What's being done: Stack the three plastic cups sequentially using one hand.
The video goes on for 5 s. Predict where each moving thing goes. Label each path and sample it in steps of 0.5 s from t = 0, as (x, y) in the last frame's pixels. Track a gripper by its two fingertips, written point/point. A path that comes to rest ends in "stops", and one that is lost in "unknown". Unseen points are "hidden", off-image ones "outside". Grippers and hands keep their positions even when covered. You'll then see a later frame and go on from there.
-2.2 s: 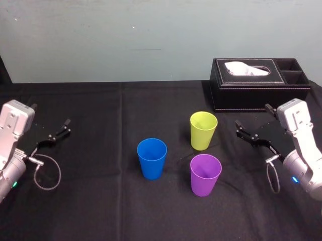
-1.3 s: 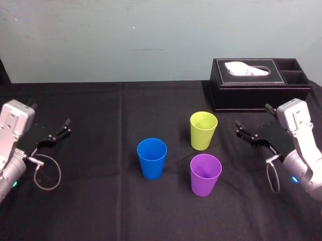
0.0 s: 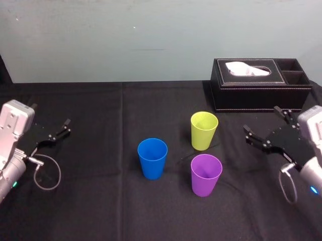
robot's right gripper: (245, 125)/(273, 108) (258, 142)/(288, 123) (261, 167)/(287, 145) (243, 183)/(267, 159) (226, 192)/(248, 167) (215, 195)/(236, 170) (209, 190)/(230, 166) (204, 187)/(224, 163) (199, 186)/(219, 163) (194, 184)/(214, 161) (191, 182)/(211, 160)

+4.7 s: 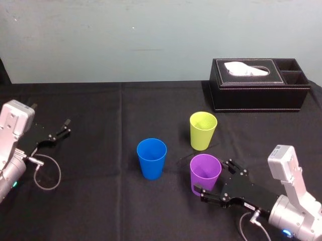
purple plastic cup: (205, 175) (205, 175) (204, 175) (206, 173) (210, 162) (220, 134) (221, 111) (214, 108) (206, 105) stops
robot's right gripper: (193, 183)/(212, 160) (192, 182)/(211, 160) (194, 178)/(208, 162) (194, 178)/(208, 162) (200, 167)/(215, 151) (207, 134)/(224, 119) (211, 106)/(230, 93) (202, 107)/(220, 94) (195, 105)/(212, 93) stops

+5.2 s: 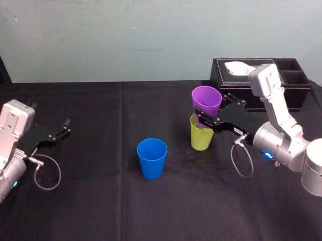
purple plastic cup: (206, 106) (204, 110) (202, 112) (202, 116) (203, 124) stops
robot's right gripper: (195, 106)/(212, 94) (193, 110)/(210, 99) (191, 113)/(208, 101) (190, 114)/(211, 99) (189, 115)/(212, 99) (193, 112)/(217, 95) (192, 137)/(214, 116) (176, 166)/(196, 143) (166, 177)/(185, 155) (162, 174)/(181, 152) (153, 170)/(172, 149)

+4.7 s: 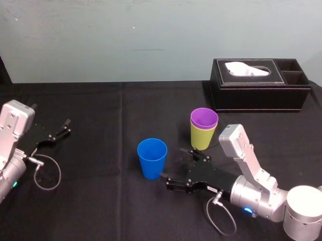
blue plastic cup: (152, 158) (152, 158) (152, 158) (152, 158) (152, 158) (153, 158) (153, 158) (157, 147) (164, 132) (178, 113) (189, 108)
robot's right gripper: (158, 173)/(177, 151) (151, 169)/(170, 147) (146, 167)/(165, 146) (141, 165)/(160, 145) (139, 164)/(157, 144) (141, 161)/(155, 146) (142, 161)/(155, 146) (144, 154)/(159, 139) (151, 135)/(167, 120) (169, 111)/(186, 96) (188, 100)/(206, 87)

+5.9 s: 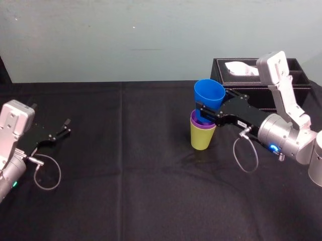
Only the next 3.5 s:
blue plastic cup: (208, 100) (208, 102) (207, 106) (206, 109) (205, 115) (204, 123) stops
robot's right gripper: (196, 100)/(213, 90) (197, 101)/(214, 91) (195, 106)/(212, 95) (194, 110)/(211, 100) (192, 112)/(213, 99) (191, 112)/(214, 98) (197, 111)/(220, 96) (226, 112)/(250, 98)

